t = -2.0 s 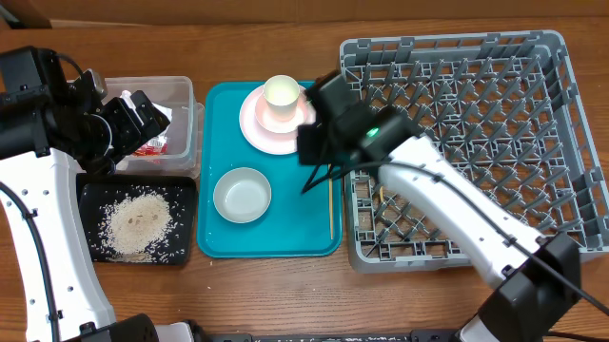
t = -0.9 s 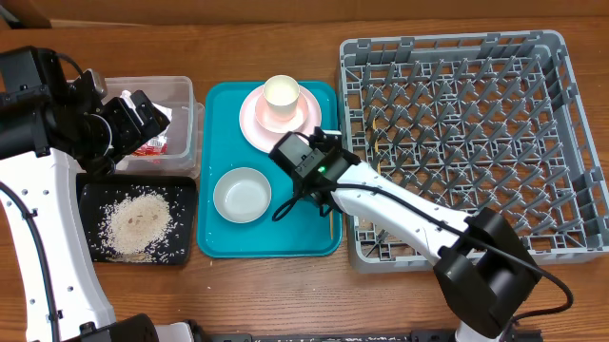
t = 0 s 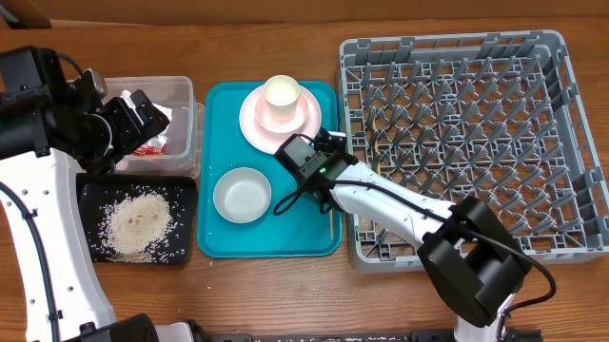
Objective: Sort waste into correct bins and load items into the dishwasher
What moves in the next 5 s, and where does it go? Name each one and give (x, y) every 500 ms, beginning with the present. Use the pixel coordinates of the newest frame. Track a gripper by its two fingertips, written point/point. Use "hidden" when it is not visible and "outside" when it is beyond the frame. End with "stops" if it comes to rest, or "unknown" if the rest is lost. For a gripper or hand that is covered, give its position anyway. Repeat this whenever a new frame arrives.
wooden chopstick: (330, 190) (323, 190) (317, 190) (319, 190) (329, 187) (366, 168) (381, 171) (397, 174) (397, 177) (391, 180) (385, 188)
robot's right gripper: (318, 180)/(335, 182) (317, 182)/(333, 184) (316, 182)/(326, 183) (320, 183)/(322, 183) (324, 177)/(324, 177) (381, 144)/(381, 144) (403, 146)/(403, 146) (401, 158)/(401, 158) (394, 163)/(394, 163) (391, 165)/(392, 165) (389, 164)/(392, 163)

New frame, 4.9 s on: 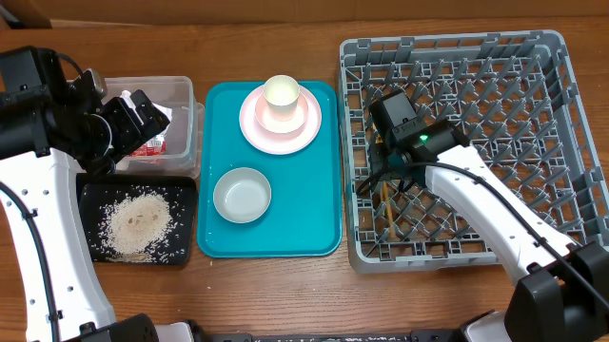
small white bowl: (242, 195) (242, 195) (242, 195) (242, 195) (265, 202) (273, 203) (276, 202) (280, 203) (284, 205) (299, 196) (330, 172)
robot's right gripper: (389, 164)/(392, 163) (345, 155)/(348, 155) (248, 191)/(258, 186) (239, 208)/(243, 205) (280, 193)/(282, 192) (285, 187)/(291, 185) (261, 212)/(269, 207) (256, 225)/(266, 218) (261, 229)/(269, 222) (265, 224)/(265, 223) (279, 197)/(279, 197)

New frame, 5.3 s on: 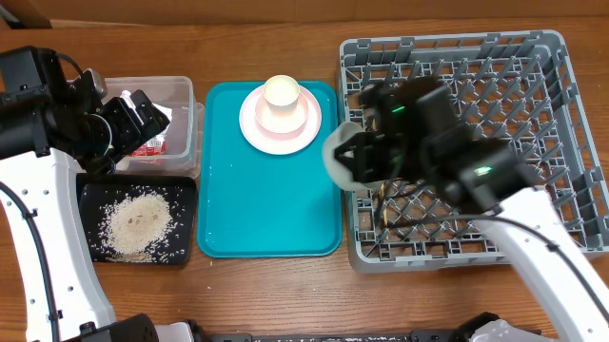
small white bowl: (348, 157) (373, 167) (383, 182) (386, 194) (384, 201) (385, 207) (382, 250) (373, 326) (376, 303) stops
robot's right gripper: (339, 157)/(339, 157) (377, 152)/(377, 152) (377, 179)/(377, 179) (394, 173)/(394, 173) (394, 182)/(394, 182) (394, 187)/(394, 187) (400, 182)/(401, 182) (419, 189)/(420, 189) (408, 190)/(412, 193) (357, 234)/(366, 232) (346, 294)/(360, 290)

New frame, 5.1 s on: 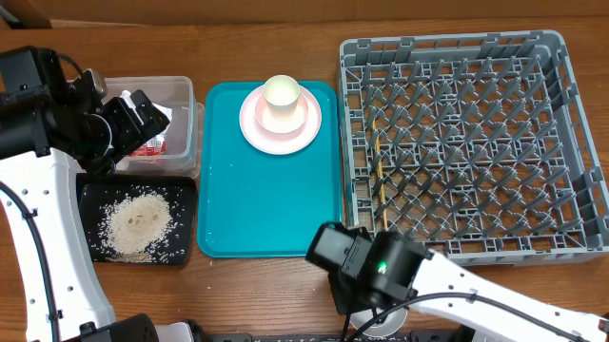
small white bowl: (377, 308) hidden hidden hidden hidden hidden hidden (332, 187) (311, 194) (291, 202) (287, 200)
robot's right gripper: (348, 299)/(363, 295) (342, 319)/(356, 316) (350, 325)/(359, 323) (350, 325)/(358, 323) (352, 321)/(352, 321) (334, 313)/(334, 313) (308, 261)/(309, 261) (319, 192)/(319, 192) (278, 210)/(278, 210) (273, 224)/(282, 218) (266, 220)/(278, 212)

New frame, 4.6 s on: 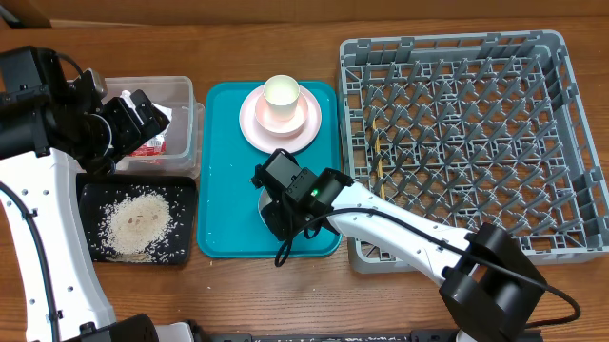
small white bowl: (286, 203) (288, 199) (288, 198) hidden (278, 202) (349, 169) (380, 167) (376, 189) (377, 198) stops
robot's right gripper: (272, 225)/(283, 216) (263, 219)/(275, 210) (265, 225)/(276, 216) (272, 224)/(275, 221) (255, 220)/(255, 220) (338, 163)/(338, 163) (379, 157)/(379, 157) (378, 184)/(378, 185) (381, 184)/(381, 185) (394, 181)/(396, 182) (422, 165)/(428, 171)

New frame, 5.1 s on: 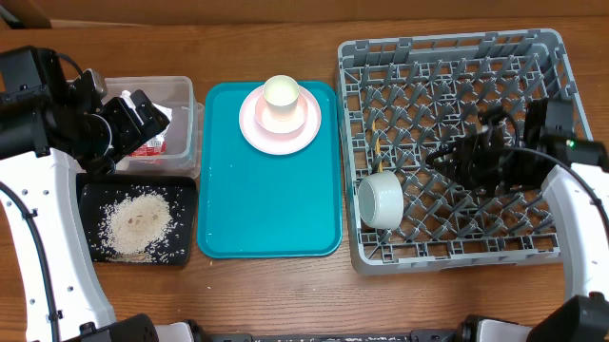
robot's right gripper: (426, 161)/(433, 167) (377, 190)/(377, 190) (374, 203)/(375, 203) (404, 211)/(405, 211) (441, 197)/(448, 198) (426, 180)/(467, 181) (393, 147)/(439, 149) (307, 81)/(338, 70) (258, 102)/(281, 79) (266, 112)/(280, 95) (274, 112)/(280, 105)

